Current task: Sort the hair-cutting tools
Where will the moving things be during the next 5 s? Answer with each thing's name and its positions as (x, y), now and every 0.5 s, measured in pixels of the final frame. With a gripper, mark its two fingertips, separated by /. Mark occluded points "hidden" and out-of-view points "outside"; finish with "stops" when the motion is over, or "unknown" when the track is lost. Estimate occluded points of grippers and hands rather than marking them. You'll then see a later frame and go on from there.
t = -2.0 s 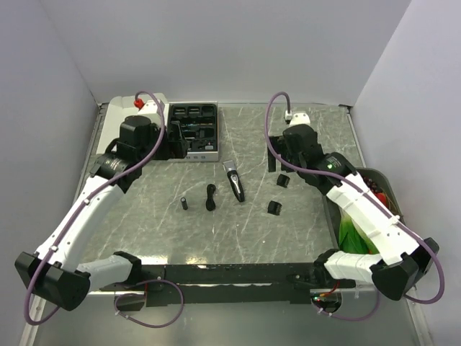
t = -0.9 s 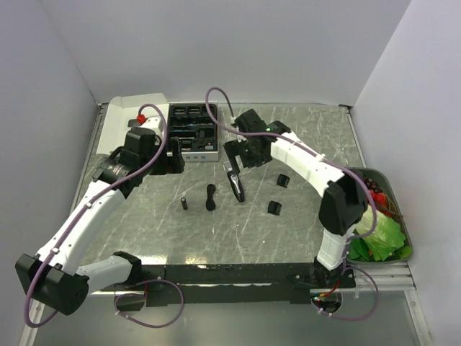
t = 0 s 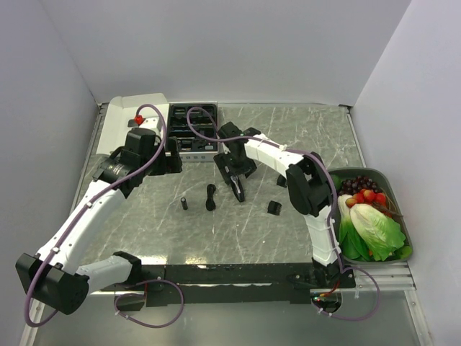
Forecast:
white box with black tray and open lid: (160, 130) (160, 130) (160, 130) (160, 130) (160, 130) (160, 130) (163, 131) (181, 138) (199, 148) (207, 154) (207, 154)
black and silver hair clipper: (234, 181) (238, 181) (238, 181) (242, 176) (246, 182) (247, 184) (246, 185) (245, 182) (241, 179) (234, 173) (230, 173)
coiled black cable: (210, 197) (210, 197) (210, 197) (210, 197) (210, 197) (210, 197) (210, 200) (209, 211) (207, 220) stops
robot's left gripper: (155, 164)/(181, 162) (154, 164)/(180, 162) (153, 163)/(178, 159) (157, 166)/(181, 160) (159, 162)/(179, 151) (167, 162)/(183, 148) (172, 158)/(180, 151) (173, 161)/(177, 158) (174, 171)/(181, 167) (169, 177)/(189, 168) (166, 171)/(187, 163)
robot's right gripper: (228, 184)/(246, 176) (233, 183)/(242, 179) (233, 183)/(242, 179) (238, 180)/(247, 176) (241, 179)/(250, 176) (242, 183)/(251, 179) (242, 186)/(251, 182) (241, 187)/(250, 183) (237, 176)/(246, 172) (228, 173)/(237, 170) (224, 172)/(233, 169)

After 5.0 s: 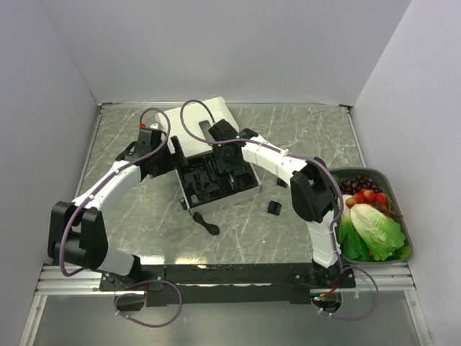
robot's left gripper: (166, 171)/(187, 163) (165, 171)/(186, 163) (165, 171)/(186, 163) (165, 169)/(186, 161) (165, 169)/(186, 161) (166, 164)/(187, 157) (162, 176)/(181, 171) (164, 199)/(178, 195) (161, 180)/(182, 181) (163, 180)/(182, 189) (165, 191)/(182, 204)
robot's right gripper: (224, 172)/(233, 169) (221, 173)/(230, 170) (218, 169)/(232, 164) (223, 157)/(223, 157) (225, 171)/(225, 171) (224, 165)/(225, 164) (225, 163)/(233, 160) (226, 184)/(234, 180) (238, 198)/(247, 193) (237, 203)/(246, 197) (237, 208)/(246, 201)

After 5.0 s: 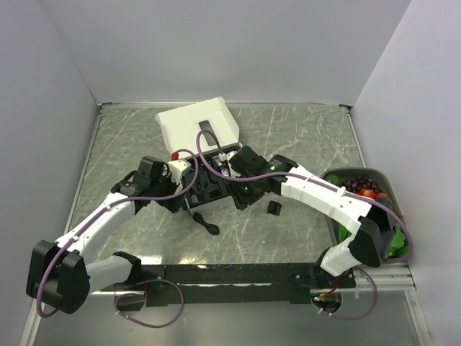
robot's left gripper: (165, 191)/(182, 204) (167, 196)/(182, 209) (172, 190)/(185, 203) (181, 194)/(190, 204) (185, 198)/(187, 200) (188, 189)/(190, 191) (201, 189)/(203, 191) (211, 190)/(213, 190) (214, 190)/(216, 190) stops
robot's right gripper: (237, 207)/(246, 201) (238, 209)/(246, 203) (238, 209)/(246, 203) (238, 209)/(246, 203) (238, 208)/(244, 203) (237, 208)/(244, 203) (230, 199)/(242, 189) (222, 209)/(232, 194) (214, 210)/(222, 198) (213, 207)/(219, 198) (214, 201)/(217, 197)

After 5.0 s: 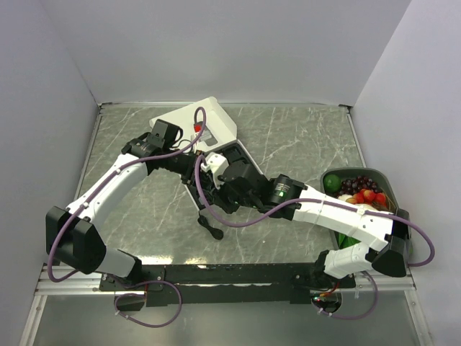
robot's left gripper: (215, 191)/(216, 191) (193, 164)/(211, 167) (164, 171)/(187, 167) (152, 177)/(177, 171) (151, 181)/(176, 175) (152, 181)/(177, 176) stops
robot's right gripper: (214, 201)/(217, 197) (212, 195)/(215, 192) (216, 165)/(220, 163) (213, 171)/(216, 169) (212, 166)/(215, 164) (210, 169)/(217, 164) (209, 166)/(218, 160) (214, 157)/(214, 157) (213, 161)/(213, 161) (214, 164)/(214, 164) (213, 166)/(213, 166)

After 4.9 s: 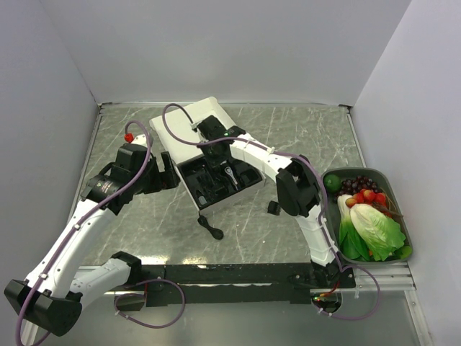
robot's left gripper: (154, 184)/(178, 179) (153, 184)/(178, 179) (154, 184)/(178, 179) (154, 184)/(178, 179) (154, 184)/(178, 179) (155, 178)/(180, 174) (161, 171)/(185, 167) (162, 172)/(186, 168) (156, 176)/(180, 172) (150, 180)/(175, 175) (149, 180)/(174, 175)
robot's right gripper: (214, 164)/(214, 164) (211, 167)/(211, 167) (211, 161)/(211, 161) (210, 160)/(210, 160) (211, 162)/(211, 162) (218, 145)/(225, 141) (252, 182)/(265, 175) (230, 230)/(240, 219) (214, 229)/(225, 220) (214, 233)/(222, 226) (218, 230)/(218, 230)

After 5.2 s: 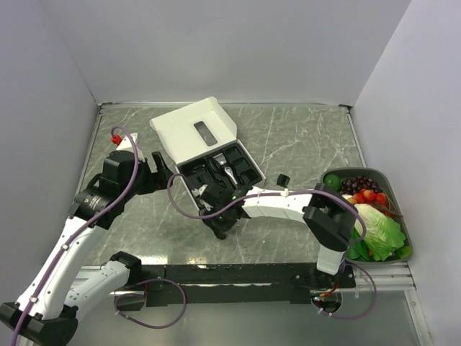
black and silver hair clipper: (229, 173) hidden hidden (229, 173) (229, 173) (229, 173) (229, 173) (229, 173) (229, 173) (229, 173) (219, 175)
coiled black cable: (213, 228) (205, 199) (200, 179) (200, 175) (197, 176) (196, 176) (195, 176) (195, 176) (195, 176) (195, 176) (187, 171)
robot's left gripper: (148, 179)/(173, 174) (145, 177)/(171, 171) (140, 178)/(165, 169) (138, 179)/(163, 171) (139, 182)/(163, 174) (139, 182)/(164, 174) (139, 183)/(164, 175) (146, 182)/(170, 176) (160, 179)/(184, 174) (163, 178)/(185, 172) (156, 181)/(179, 174)
robot's right gripper: (221, 230)/(221, 230) (212, 200)/(212, 200) (202, 171)/(202, 171) (204, 173)/(204, 173) (199, 176)/(199, 176) (197, 175)/(197, 175) (191, 171)/(199, 173) (232, 155)/(241, 156) (280, 172)/(289, 173) (269, 162)/(277, 163) (253, 181)/(261, 181)

